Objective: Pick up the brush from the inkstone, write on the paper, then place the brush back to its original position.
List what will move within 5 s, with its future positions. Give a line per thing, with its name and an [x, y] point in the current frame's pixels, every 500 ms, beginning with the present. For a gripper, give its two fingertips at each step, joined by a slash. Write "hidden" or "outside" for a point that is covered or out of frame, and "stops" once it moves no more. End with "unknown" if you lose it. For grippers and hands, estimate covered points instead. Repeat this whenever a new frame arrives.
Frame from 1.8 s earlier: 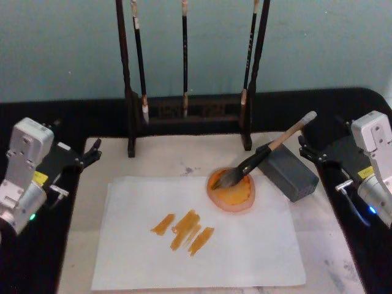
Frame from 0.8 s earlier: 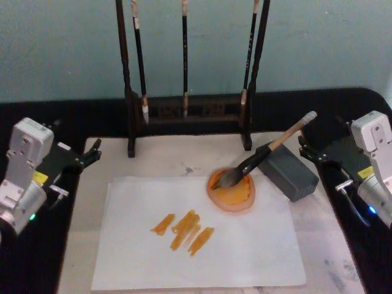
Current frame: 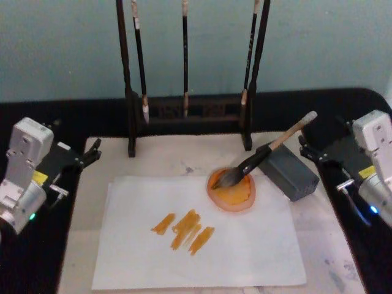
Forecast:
large calligraphy brush: [262, 154] [262, 154] [262, 154] [262, 154] [262, 154] [262, 154] [262, 154] [262, 154] [262, 154] [262, 146] [262, 138]
robot's right gripper: [303, 135]/[337, 116] [315, 133]/[347, 127] [315, 135]/[337, 145] [304, 125]/[321, 140] [295, 119]/[310, 135] [289, 111]/[304, 128] [289, 111]/[305, 127] [290, 112]/[303, 126] [294, 116]/[300, 123] [296, 118]/[299, 122] [295, 107]/[298, 110]

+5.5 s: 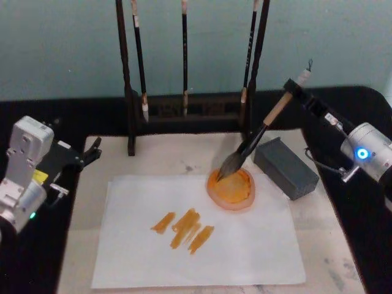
large calligraphy brush: [262, 130] [244, 122] [225, 132] [206, 147] [186, 161] [185, 170] [187, 174] [193, 167] [195, 159] [179, 169] [180, 178]
robot's right gripper: [289, 79]/[293, 82] [252, 62]/[257, 60] [205, 87]/[211, 81] [184, 104]/[190, 98] [178, 112]/[184, 107] [174, 125]/[179, 120] [181, 124]/[187, 119] [191, 119]/[197, 113] [186, 114]/[192, 108] [169, 125]/[175, 119] [175, 130]/[182, 125]

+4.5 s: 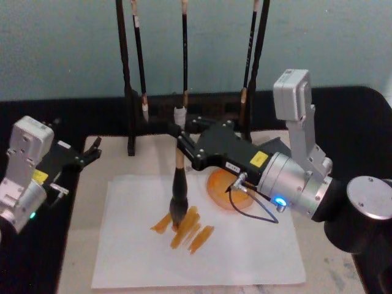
large calligraphy brush: [179, 169] [180, 178] [188, 172] [196, 167] [205, 154] [213, 140] [223, 130] [238, 133] [253, 136] [262, 139] [262, 143]
robot's right gripper: [169, 125]/[175, 119] [175, 130]/[182, 125] [191, 122]/[198, 117] [192, 122]/[198, 117] [201, 104]/[208, 100] [218, 78]/[225, 74] [220, 75]/[227, 71] [241, 72]/[247, 70] [283, 77]/[286, 80] [306, 104]/[309, 108] [313, 113]/[315, 117]

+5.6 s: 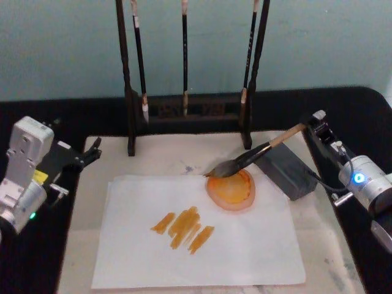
large calligraphy brush: [262, 148] [263, 146] [263, 148] [265, 155] [267, 158] [267, 158] [267, 157] [267, 157] [268, 157] stops
robot's right gripper: [307, 117]/[309, 122] [307, 115]/[309, 119] [306, 111]/[308, 116] [309, 119]/[311, 124] [308, 123]/[310, 128] [309, 124]/[312, 128] [309, 125]/[311, 129] [308, 126]/[310, 131] [310, 127]/[312, 132] [310, 127]/[312, 132] [308, 123]/[312, 134]

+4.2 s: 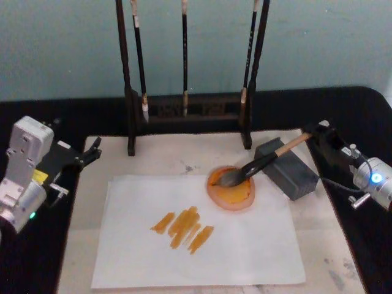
robot's right gripper: [310, 127]/[312, 132] [310, 126]/[312, 132] [307, 120]/[313, 136] [305, 119]/[317, 142] [312, 125]/[337, 140] [291, 144]/[326, 141] [279, 157]/[318, 143] stops

